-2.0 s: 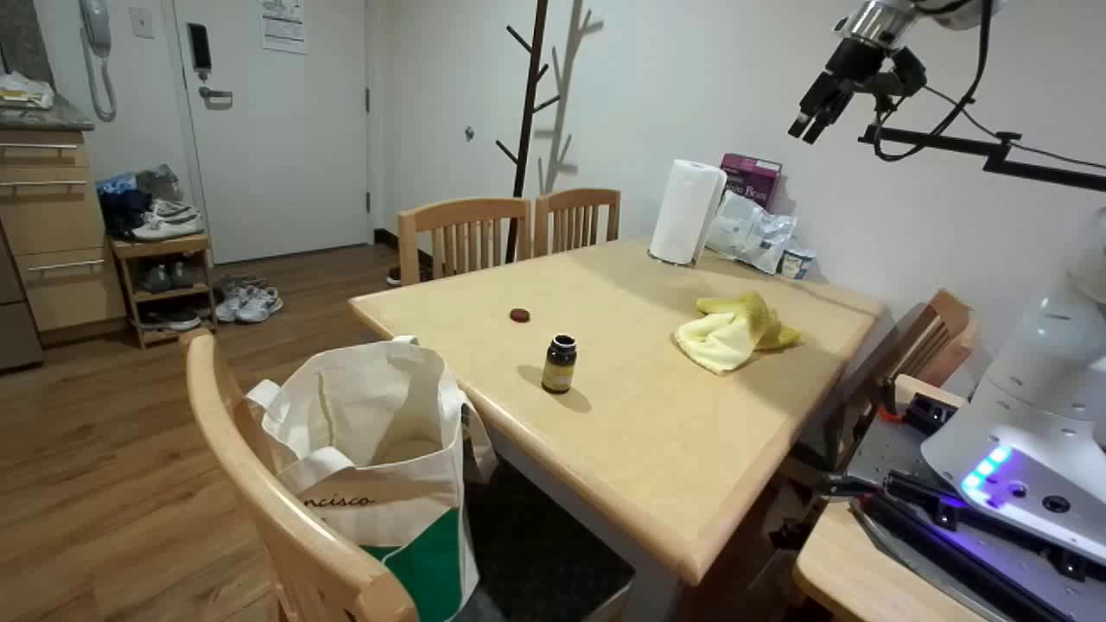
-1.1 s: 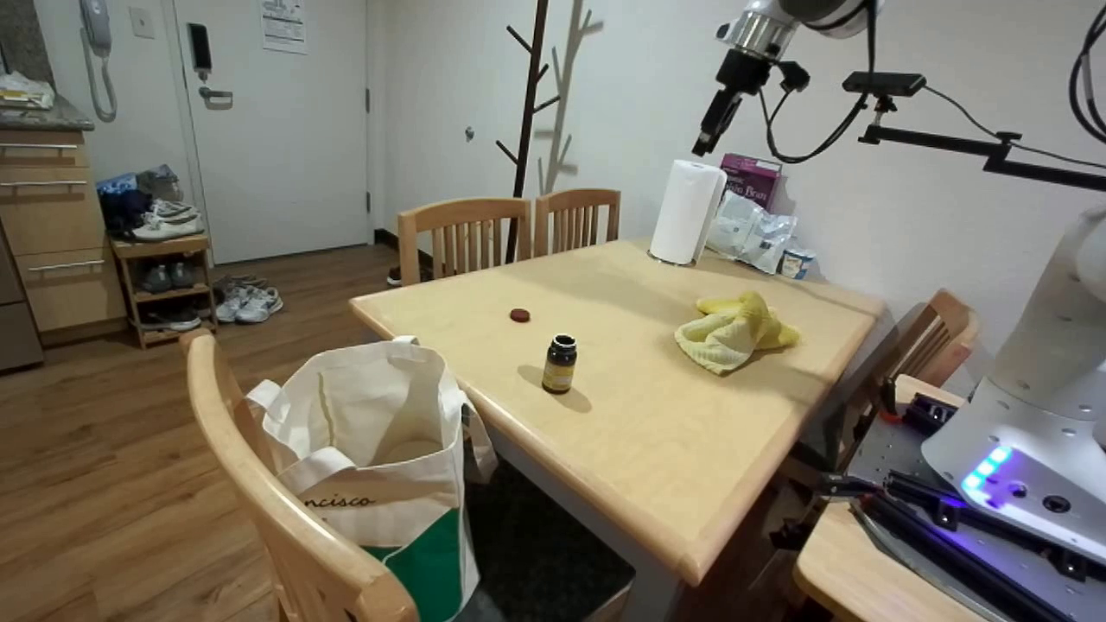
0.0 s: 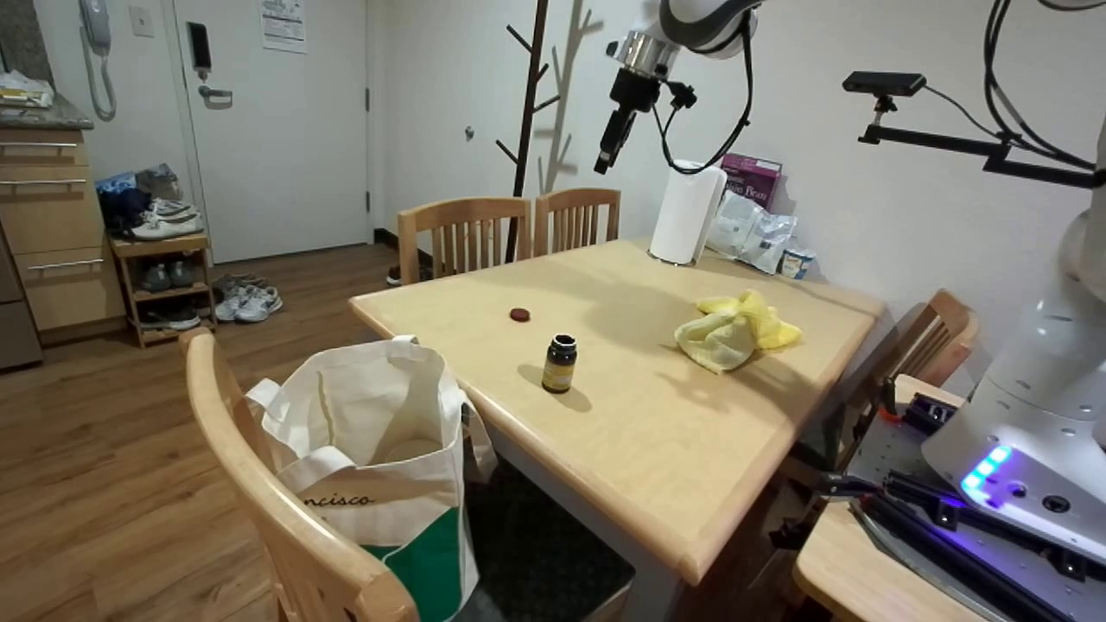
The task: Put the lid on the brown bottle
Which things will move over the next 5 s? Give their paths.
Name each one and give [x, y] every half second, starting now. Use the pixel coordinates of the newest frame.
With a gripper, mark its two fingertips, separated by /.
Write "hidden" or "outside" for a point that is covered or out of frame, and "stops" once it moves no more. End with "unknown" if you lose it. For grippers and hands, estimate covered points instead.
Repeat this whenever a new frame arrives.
dark red bottle lid: [518, 314] [518, 314] [518, 314] [518, 314] [518, 314] [518, 314] [518, 314] [518, 314] [518, 314] [518, 314] [520, 287]
gripper: [608, 166]/[599, 173] [573, 216]/[567, 222] [551, 252]/[542, 263] [549, 267]/[531, 278] [547, 295]/[527, 310] [538, 305]/[520, 325] [521, 296]/[511, 320] [522, 305]/[514, 325] [529, 310]/[520, 324] [525, 312]/[520, 319] [524, 291]/[519, 298]

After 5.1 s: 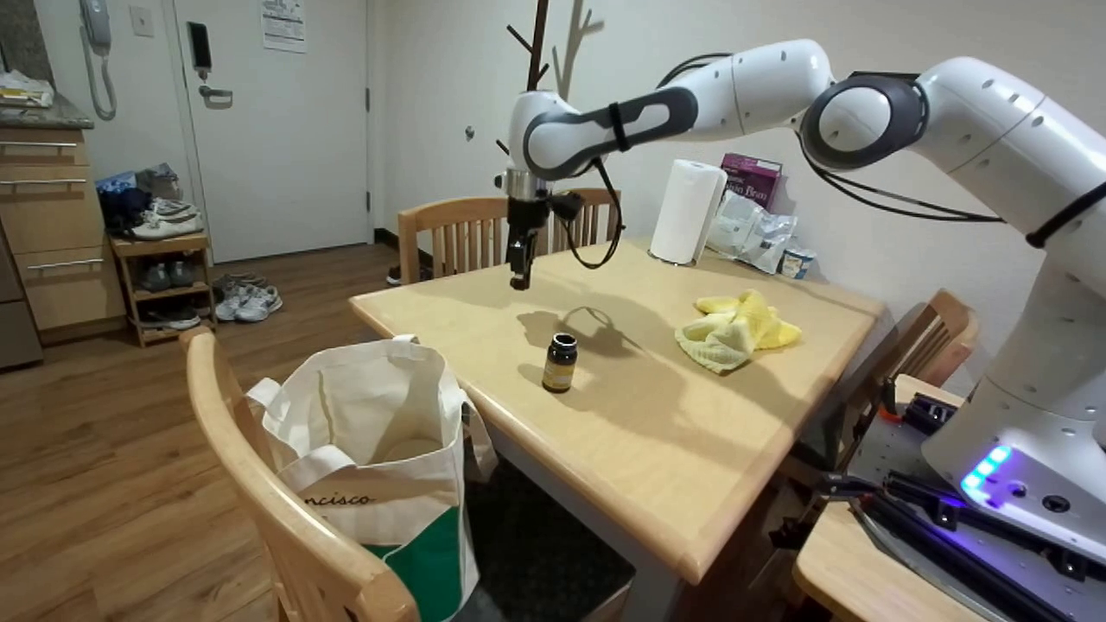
dark red bottle lid: [520, 283] [540, 261] [548, 253] [541, 267] [534, 281] [541, 296] [554, 310] [566, 324] [570, 332] stops
gripper: [525, 283]/[520, 290] [536, 247]/[538, 253] [564, 250]/[574, 255] [536, 264]/[549, 270] [524, 283]/[540, 291] [533, 297]/[551, 304] [549, 320]/[569, 327] [557, 322]/[578, 329] [563, 333]/[586, 339] stops

